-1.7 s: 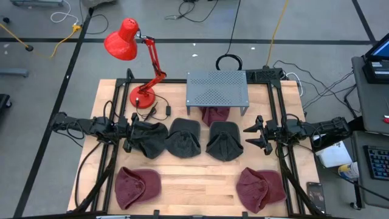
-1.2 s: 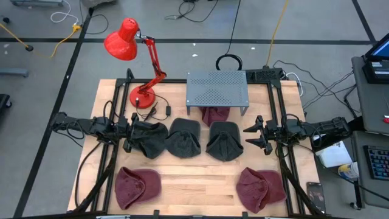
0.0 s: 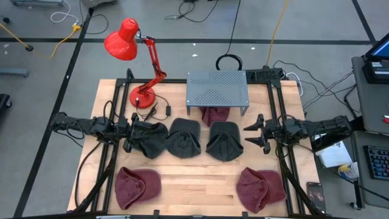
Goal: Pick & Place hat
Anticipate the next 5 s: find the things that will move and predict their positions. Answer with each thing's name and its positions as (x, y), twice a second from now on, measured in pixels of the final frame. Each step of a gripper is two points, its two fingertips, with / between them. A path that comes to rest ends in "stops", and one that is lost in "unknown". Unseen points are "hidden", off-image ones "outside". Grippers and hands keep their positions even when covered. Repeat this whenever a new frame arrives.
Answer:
robot's right gripper: (245, 138)/(244, 130) (247, 131)/(248, 122) (251, 144)/(254, 135) (259, 159)/(259, 149) (278, 173)/(275, 162) (274, 172)/(272, 161) (270, 170)/(269, 160) (269, 173)/(268, 164) (263, 174)/(262, 165) (263, 174)/(263, 167) (262, 175)/(262, 174)

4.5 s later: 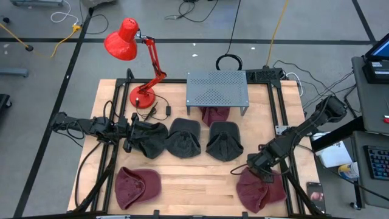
maroon baseball cap: (260, 190) (259, 191) (256, 190) (240, 167) (224, 144) (217, 125) (216, 109) (215, 99) (216, 99) (216, 99) (217, 102)
robot's left gripper: (151, 129)/(150, 137) (151, 129)/(150, 137) (151, 129)/(150, 137) (151, 129)/(150, 137) (151, 129)/(150, 137) (151, 129)/(150, 137) (151, 129)/(150, 137) (151, 129)/(150, 137) (146, 124)/(142, 131) (149, 122)/(146, 130) (171, 125)/(171, 134)
robot's right gripper: (263, 174)/(263, 167) (262, 175)/(262, 174) (263, 177)/(263, 177) (253, 164)/(253, 164) (239, 140)/(239, 140) (239, 119)/(239, 119) (237, 110)/(237, 110) (237, 108)/(237, 108) (237, 108)/(237, 108) (237, 108)/(237, 108) (240, 113)/(240, 113)

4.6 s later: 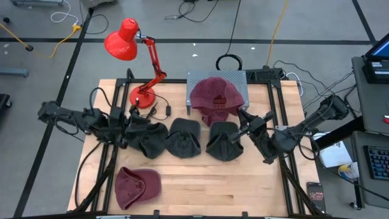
maroon baseball cap: (216, 99) (217, 103) (218, 107) (218, 112) (218, 116) (218, 120) (209, 125) (200, 131) (192, 135) (185, 131) (185, 126)
robot's left gripper: (153, 123)/(150, 132) (174, 125)/(176, 135) (193, 126)/(197, 136) (203, 123)/(207, 132) (204, 124)/(204, 125) (201, 124)/(201, 124) (187, 121)/(187, 121) (176, 120)/(176, 120) (170, 119)/(170, 119) (166, 116)/(166, 116) (166, 112)/(166, 113)
robot's right gripper: (238, 109)/(238, 108) (240, 114)/(240, 114) (238, 118)/(239, 118) (239, 121)/(239, 121) (239, 124)/(240, 122) (249, 132)/(253, 126) (259, 127)/(262, 121) (257, 125)/(261, 118) (245, 125)/(250, 116) (216, 130)/(219, 121) (199, 135)/(201, 126)

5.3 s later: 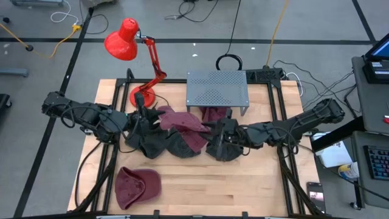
maroon baseball cap: (184, 126) (193, 126) (214, 122) (215, 94) (227, 75) (229, 67) (225, 66) (223, 69) (227, 71) (240, 77) (250, 83)
robot's left gripper: (166, 112)/(166, 113) (166, 115)/(167, 117) (163, 128)/(164, 132) (163, 130)/(164, 134) (163, 130)/(164, 133) (163, 131)/(164, 134) (163, 132)/(164, 135) (163, 133)/(164, 136) (163, 133)/(164, 135) (166, 131)/(167, 133) (166, 131)/(168, 133)
robot's right gripper: (199, 132)/(201, 124) (202, 126)/(202, 126) (209, 106)/(209, 106) (222, 77)/(222, 77) (244, 58)/(244, 58) (234, 54)/(234, 54) (231, 52)/(231, 52) (230, 58)/(230, 58) (238, 56)/(238, 56) (244, 59)/(244, 59) (264, 70)/(264, 70)

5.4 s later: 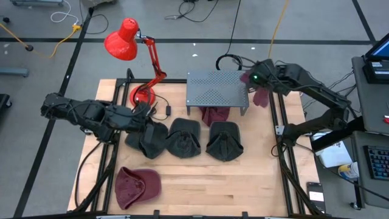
maroon baseball cap: (257, 87) (243, 82) (232, 83) (230, 84) (231, 85) (232, 85) (232, 85) (232, 87) stops
robot's left gripper: (167, 127)/(168, 129) (167, 131)/(168, 133) (166, 134)/(167, 136) stops
robot's right gripper: (263, 77)/(263, 77) (242, 71)/(242, 71) (227, 77)/(227, 77) (220, 83)/(223, 84) (227, 76)/(235, 76) (248, 75)/(255, 75) (248, 69)/(253, 70) (244, 74)/(249, 76) (247, 73)/(252, 74) (246, 71)/(250, 73) (244, 76)/(247, 78)

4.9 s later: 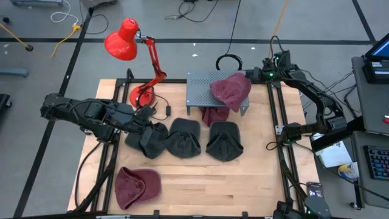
robot's left gripper: (166, 135)/(167, 137) (166, 135)/(167, 137) (166, 135)/(167, 137) (166, 135)/(167, 137) (166, 137)/(167, 139) (167, 134)/(167, 136) (167, 134)/(167, 136) (166, 136)/(167, 138) (162, 148)/(163, 151) (149, 158)/(149, 162) (141, 162)/(143, 171)
robot's right gripper: (245, 75)/(248, 77) (244, 80)/(245, 81) (250, 78)/(250, 79) (250, 87)/(250, 87) (251, 92)/(252, 92) (253, 88)/(257, 89) (243, 99)/(245, 98) (225, 116)/(225, 113) (219, 127)/(218, 123) (224, 131)/(221, 126) (223, 132)/(220, 126)

